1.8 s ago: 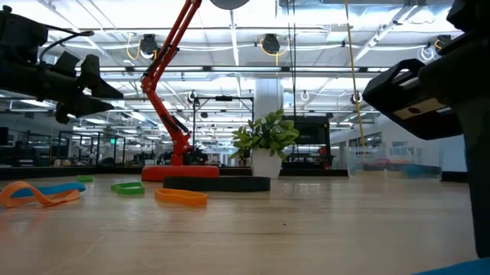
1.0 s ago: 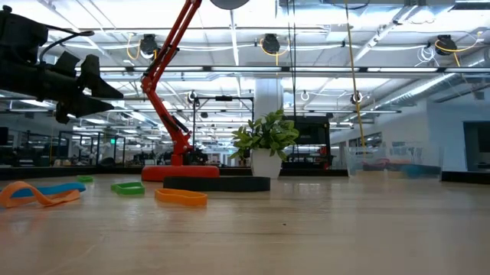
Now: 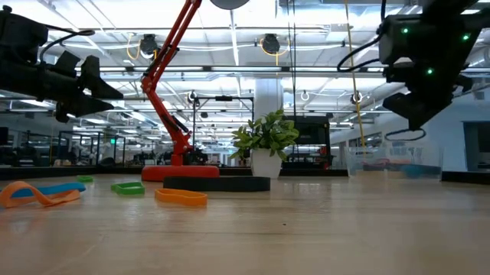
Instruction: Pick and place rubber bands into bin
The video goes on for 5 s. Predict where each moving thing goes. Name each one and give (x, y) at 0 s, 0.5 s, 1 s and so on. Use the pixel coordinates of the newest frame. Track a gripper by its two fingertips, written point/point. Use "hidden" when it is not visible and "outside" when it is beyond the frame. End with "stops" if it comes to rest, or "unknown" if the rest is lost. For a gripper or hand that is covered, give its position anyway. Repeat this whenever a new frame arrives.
blue rubber band: (405, 134) (400, 137) (385, 143) (390, 151) (391, 159) stops
robot's right gripper: (414, 126)/(414, 126) (403, 134)/(403, 134) (394, 136)/(394, 136) (402, 147)/(402, 147) (386, 143)/(391, 142) (332, 110)/(337, 114) (309, 61)/(307, 67) (278, 97)/(276, 100) (261, 149)/(259, 149) (257, 165)/(255, 165) (257, 171)/(256, 170)

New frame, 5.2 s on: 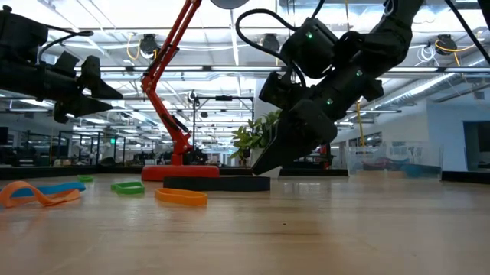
large black rubber band: (217, 183) (223, 183) (227, 172) (290, 108) (326, 97) (351, 101) (365, 120) (377, 131) (385, 146) (384, 155) (389, 164)
robot's right gripper: (257, 171)/(256, 170) (255, 185)/(254, 184) (252, 174)/(252, 174) (283, 76)/(283, 76) (330, 50)/(330, 50) (357, 56)/(357, 56) (374, 96)/(374, 96) (388, 106)/(388, 106) (399, 132)/(399, 132) (392, 147)/(393, 147) (388, 146)/(393, 144)

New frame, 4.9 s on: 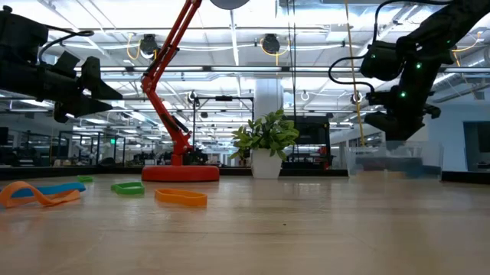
robot's left gripper: (113, 108)/(123, 99) (114, 108)/(123, 98) (129, 91)/(128, 78) (124, 46)/(106, 28) (136, 87)/(122, 73) (170, 96)/(155, 88) (196, 136)/(176, 133) (192, 177)/(172, 177) (196, 201)/(178, 204) (185, 209)/(173, 210) (166, 217)/(159, 218)
robot's right gripper: (389, 147)/(393, 146) (346, 104)/(352, 107) (328, 80)/(325, 85) (322, 94)/(318, 98) (319, 99)/(316, 101) (319, 99)/(316, 101) (322, 104)/(321, 105) (323, 98)/(320, 100) stops

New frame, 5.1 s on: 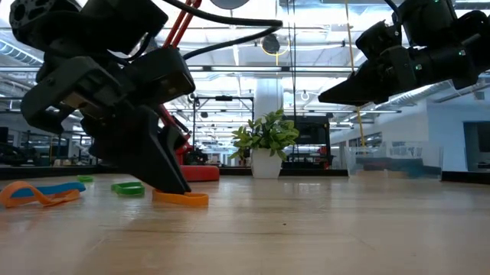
small orange rubber band: (181, 197) (181, 197) (194, 180) (243, 120) (274, 83) (276, 81) (277, 79) (278, 78) (278, 78) (280, 79) (312, 92)
robot's left gripper: (167, 216)/(161, 217) (172, 213)/(171, 213) (197, 177)/(196, 177) (250, 101)/(250, 101) (275, 72)/(275, 72) (277, 67)/(277, 68) stops
robot's right gripper: (322, 96)/(320, 98) (322, 96)/(320, 98) (322, 94)/(320, 98) (325, 62)/(320, 69) (324, 50)/(319, 57) (327, 51)/(317, 62) (328, 52)/(317, 67) (301, 67)/(295, 80) (293, 60)/(285, 74) (289, 69)/(288, 71) (289, 72)/(289, 73)

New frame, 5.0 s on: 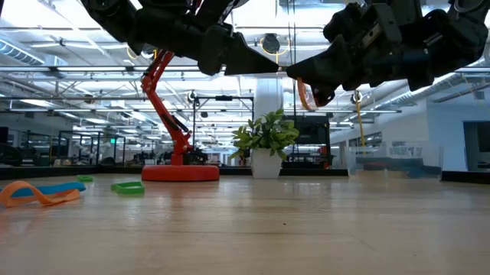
small orange rubber band: (313, 92) (296, 82) (333, 104) (371, 126) (392, 142) (389, 146) (385, 148) (380, 151) (374, 154) stops
robot's left gripper: (277, 66)/(277, 68) (273, 74)/(275, 75) (272, 77)/(274, 78) (272, 77)/(274, 78) (272, 77)/(274, 78) (272, 77)/(274, 78) (272, 77)/(274, 78) (272, 77)/(274, 78) (272, 77)/(274, 78) (256, 106)/(252, 110) (191, 144)/(172, 145)
robot's right gripper: (289, 72)/(289, 73) (292, 66)/(292, 66) (340, 93)/(340, 93) (372, 117)/(372, 117) (380, 138)/(380, 138) (379, 140)/(381, 140) (377, 140)/(383, 140) (377, 137)/(388, 135) (352, 111)/(360, 112) (328, 73)/(324, 78) (333, 70)/(328, 75)

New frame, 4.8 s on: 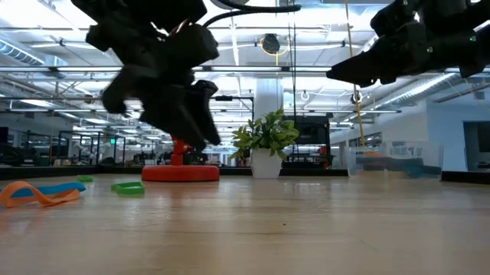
green rubber band: (128, 188) (128, 188) (128, 188) (128, 188) (128, 188) (129, 188) (151, 172) (203, 132) (246, 97) (254, 86) (251, 78)
robot's left gripper: (217, 142)/(202, 146) (177, 142)/(160, 140) (155, 158)/(142, 158) (145, 175)/(133, 176) (137, 185)/(126, 187) (138, 185)/(137, 185) (166, 169)/(166, 169) (243, 94)/(243, 94) (251, 84)/(251, 84) (257, 64)/(257, 65) (257, 66)/(257, 66)
robot's right gripper: (333, 69)/(328, 73) (333, 70)/(328, 75) (333, 71)/(328, 76) (333, 71)/(328, 76) (333, 71)/(328, 76) (333, 71)/(328, 76) (333, 71)/(328, 76) (333, 66)/(328, 74) (324, 56)/(318, 64) (284, 75)/(281, 83) (269, 70)/(266, 78)

